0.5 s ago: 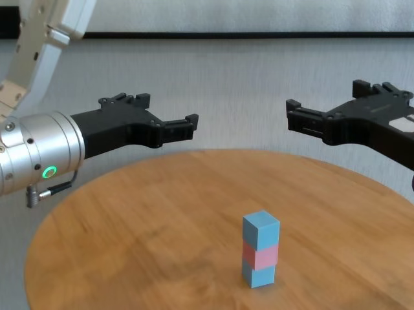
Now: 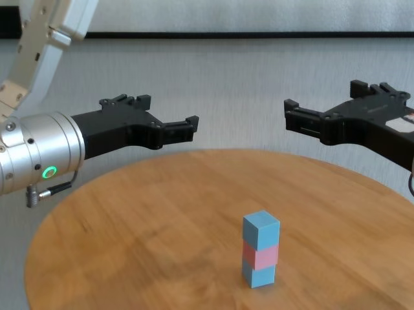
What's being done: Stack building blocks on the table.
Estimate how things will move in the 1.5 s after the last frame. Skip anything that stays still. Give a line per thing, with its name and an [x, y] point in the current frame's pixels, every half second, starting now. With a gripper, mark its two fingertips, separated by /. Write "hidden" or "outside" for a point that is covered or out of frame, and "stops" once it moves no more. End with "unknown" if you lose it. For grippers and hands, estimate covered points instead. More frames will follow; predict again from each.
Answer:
robot's left gripper: [147, 95]/[191, 113] [149, 98]/[193, 116] [153, 104]/[196, 122] [153, 105]/[197, 123]

